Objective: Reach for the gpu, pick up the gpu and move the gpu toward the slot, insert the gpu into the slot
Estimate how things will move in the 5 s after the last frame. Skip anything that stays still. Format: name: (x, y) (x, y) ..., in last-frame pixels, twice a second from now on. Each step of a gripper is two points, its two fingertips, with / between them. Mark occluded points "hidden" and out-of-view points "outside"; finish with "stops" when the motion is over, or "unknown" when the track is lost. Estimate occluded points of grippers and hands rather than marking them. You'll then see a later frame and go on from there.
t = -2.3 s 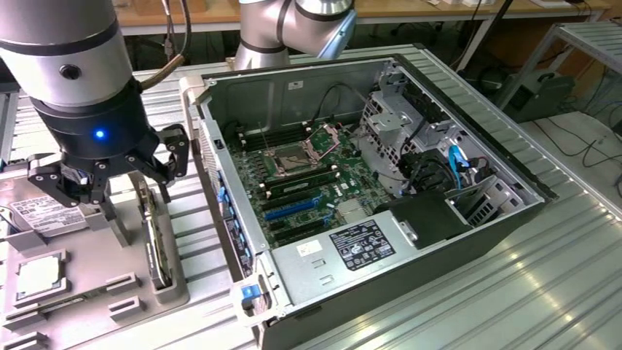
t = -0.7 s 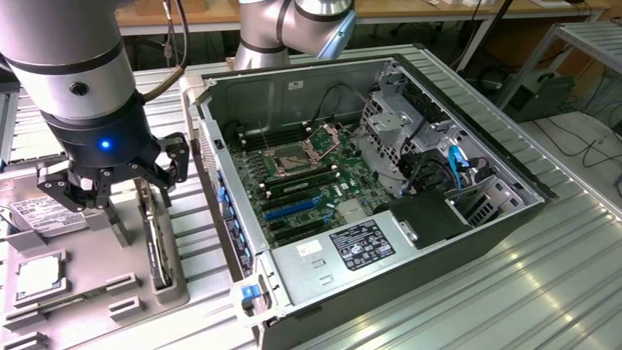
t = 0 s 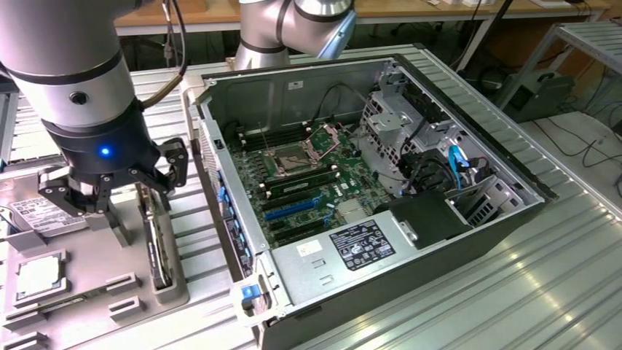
gripper: (165, 206)/(119, 221) (167, 210)/(121, 225) (167, 213)/(122, 228) (168, 217)/(123, 232) (169, 221)/(125, 236) (171, 226)/(127, 240) (172, 230)/(129, 245) (173, 233)/(131, 248) (173, 234)/(131, 248) (171, 235)/(135, 248) (166, 237)/(141, 246)

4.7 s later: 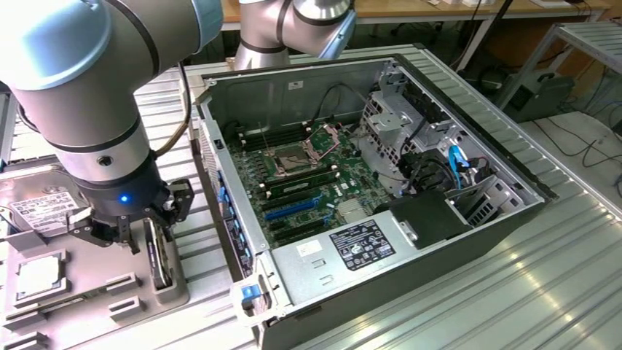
gripper: (170, 235)/(136, 248) (165, 238)/(142, 246) (165, 238)/(143, 246) stops

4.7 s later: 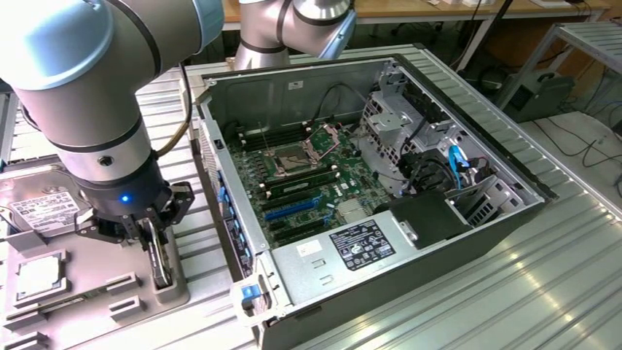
graphics card: (155, 236) (154, 235) (153, 234) (153, 232) (152, 232) (152, 230) (147, 224) (143, 217) (138, 211) (134, 205) (130, 191)
gripper: (161, 240)/(148, 245) (160, 238)/(147, 243) (159, 236)/(146, 241) (159, 235)/(146, 240) (159, 235)/(145, 240) (158, 233)/(144, 238) (156, 229)/(142, 233) (154, 223)/(139, 227) (151, 216)/(136, 220) (146, 205)/(130, 209) (141, 193)/(125, 198)

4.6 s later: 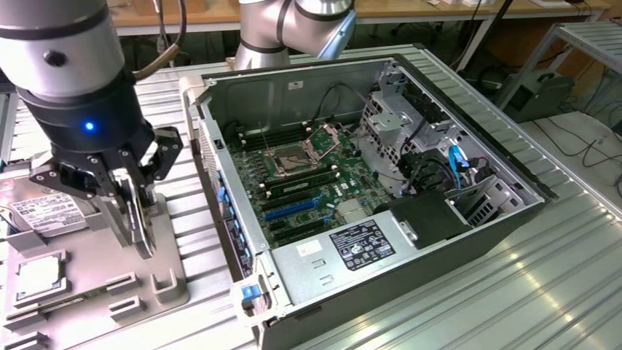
graphics card: (133, 203) (129, 187) (125, 171) (121, 156) (118, 143) (120, 143) (123, 143) (130, 142) (138, 140) (146, 138) (160, 136)
gripper: (145, 202)/(129, 207) (140, 191)/(123, 196) (130, 166)/(111, 171) (122, 137)/(101, 142) (128, 136)/(107, 141) (129, 136)/(109, 140) (135, 135)/(115, 139) (143, 134)/(123, 138) (149, 133)/(129, 137) (157, 131)/(137, 135) (166, 130)/(147, 134)

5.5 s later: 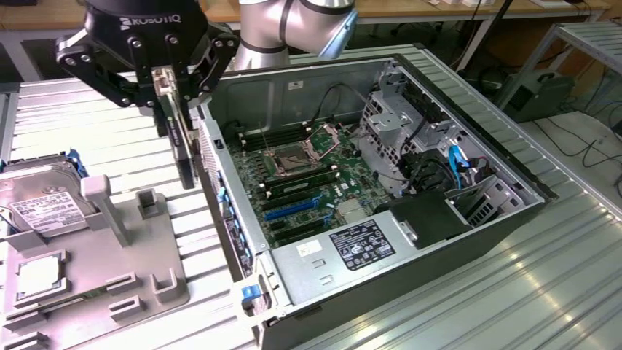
graphics card: (177, 133) (194, 130) (210, 128) (230, 124) (246, 122) (261, 120) (276, 117) (290, 114) (305, 112) (320, 109) (333, 106)
gripper: (182, 127)/(164, 131) (200, 124)/(183, 127) (215, 121)/(198, 124) (231, 118)/(215, 122) (248, 115)/(232, 119) (262, 113)/(247, 116) (277, 110)/(262, 113) (291, 108)/(277, 111) (305, 105)/(291, 108) (320, 103)/(307, 105) (334, 101)/(321, 103)

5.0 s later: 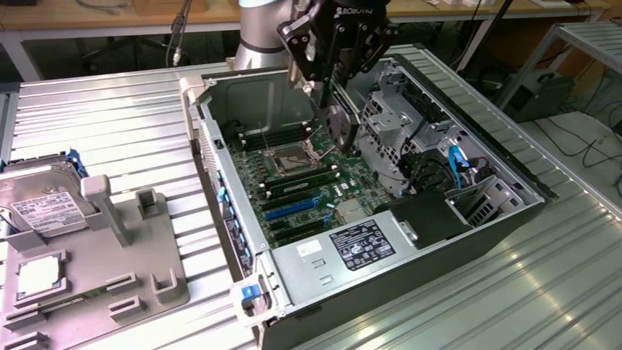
graphics card: (333, 106) (345, 104) (353, 102) (355, 101) (356, 101) (356, 101) (356, 100) (355, 99) (354, 97) (352, 95) (350, 93)
gripper: (334, 101)/(321, 103) (346, 98)/(333, 101) (358, 96)/(346, 99) stops

